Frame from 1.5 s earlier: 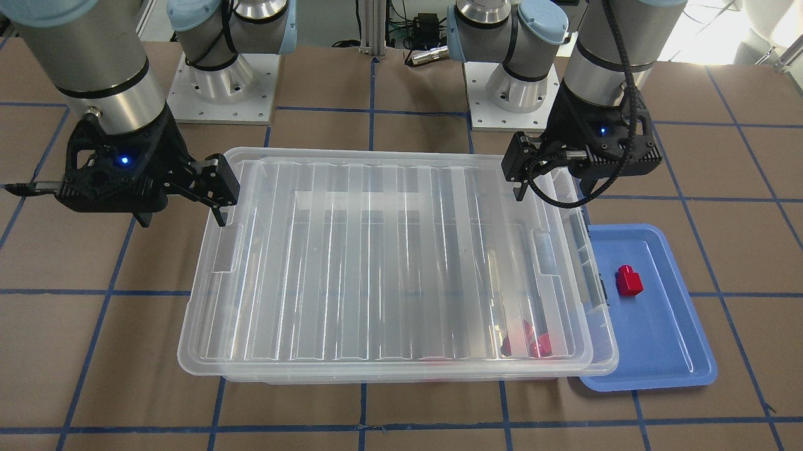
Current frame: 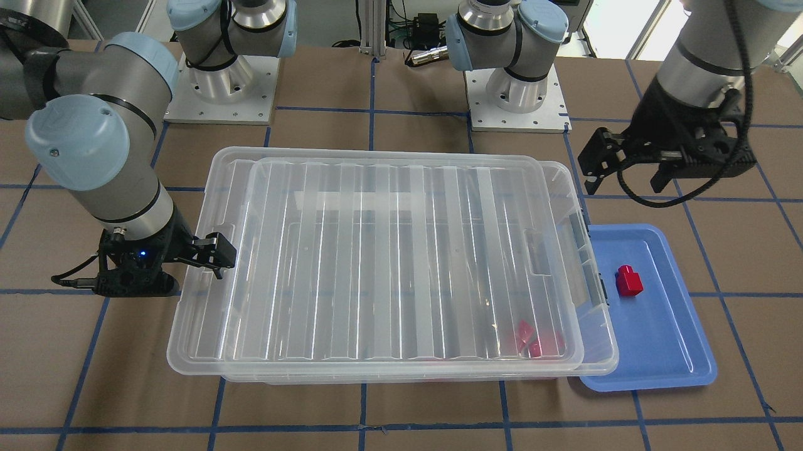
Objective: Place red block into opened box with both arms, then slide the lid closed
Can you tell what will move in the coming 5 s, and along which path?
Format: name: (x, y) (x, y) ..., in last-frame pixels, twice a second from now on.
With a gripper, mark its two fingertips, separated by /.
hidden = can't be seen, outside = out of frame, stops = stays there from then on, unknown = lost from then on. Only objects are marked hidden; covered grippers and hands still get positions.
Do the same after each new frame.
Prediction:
clear plastic lid: (379, 257) (362, 256) (345, 256) (305, 254) (267, 253) (261, 254) stops
red block: (629, 281) (629, 281) (629, 281) (629, 281) (629, 281) (629, 281) (629, 281) (624, 279) (594, 270) (564, 262) (536, 256)
robot's left gripper: (649, 190)/(589, 191) (702, 218)/(649, 215) (700, 262)/(654, 259) (685, 282)/(643, 280) (666, 290)/(627, 289) (664, 291)/(624, 291) (655, 292)/(620, 293) (640, 292)/(622, 292) (683, 283)/(666, 284) (619, 256)/(599, 256) (539, 262)/(520, 263)
robot's right gripper: (220, 273)/(163, 274) (208, 273)/(150, 276) (171, 276)/(112, 280) (121, 276)/(60, 282) (84, 275)/(21, 284) (77, 276)/(13, 284) (68, 274)/(0, 281) (59, 217)/outside (145, 179)/(73, 180) (244, 184)/(176, 183) (247, 187)/(179, 186)

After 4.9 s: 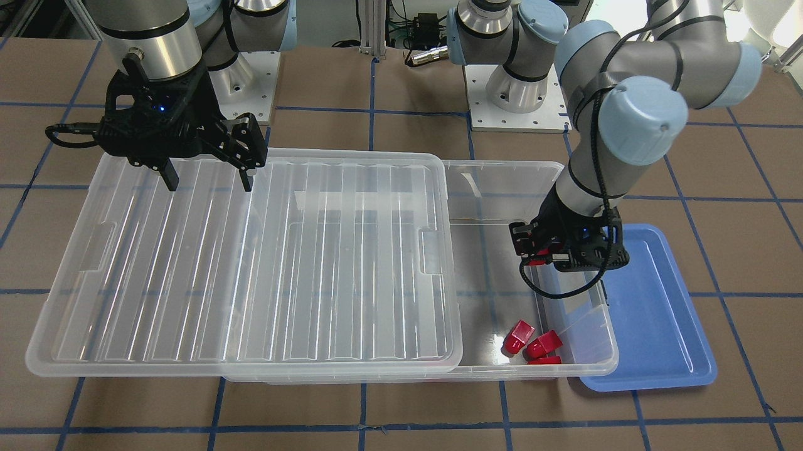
clear plastic lid: (258, 254) (258, 254) (258, 254) (258, 254) (258, 254) (258, 254) (258, 254) (258, 254) (267, 255) (277, 256) (317, 257)
red block: (538, 254) (521, 263) (504, 273) (496, 277) stops
robot's left gripper: (545, 258)/(526, 259) (513, 266)/(497, 267) (513, 267)/(490, 269) (540, 267)/(493, 270) (579, 224)/(522, 228) (608, 194)/(546, 200) (612, 198)/(550, 204) (627, 198)/(565, 205) stops
robot's right gripper: (247, 187)/(178, 186) (247, 187)/(179, 187) (246, 187)/(179, 186) (236, 189)/(168, 189) (140, 194)/(66, 194) (35, 198)/outside (19, 234)/outside (41, 244)/outside (60, 247)/(2, 250) (86, 252)/(30, 256) (123, 258)/(66, 261)

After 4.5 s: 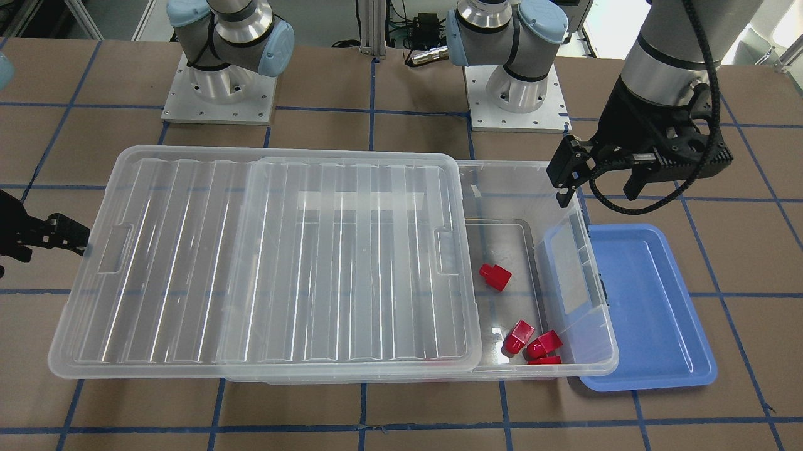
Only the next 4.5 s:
clear plastic lid: (277, 256) (318, 257) (359, 259) (377, 259) (390, 259) (399, 259) stops
robot's left gripper: (624, 197)/(562, 203) (624, 197)/(562, 203) (623, 197)/(561, 203) (622, 197)/(561, 204) (623, 197)/(561, 204) (622, 197)/(560, 203) (620, 198)/(558, 204) (619, 197)/(558, 203) (614, 191)/(553, 196) (612, 179)/(550, 184)
robot's right gripper: (87, 252)/(31, 256) (124, 258)/(68, 261) (168, 258)/(112, 263) (202, 256)/(146, 261) (205, 258)/(148, 263) (193, 207)/(125, 213) (241, 172)/(173, 175) stops

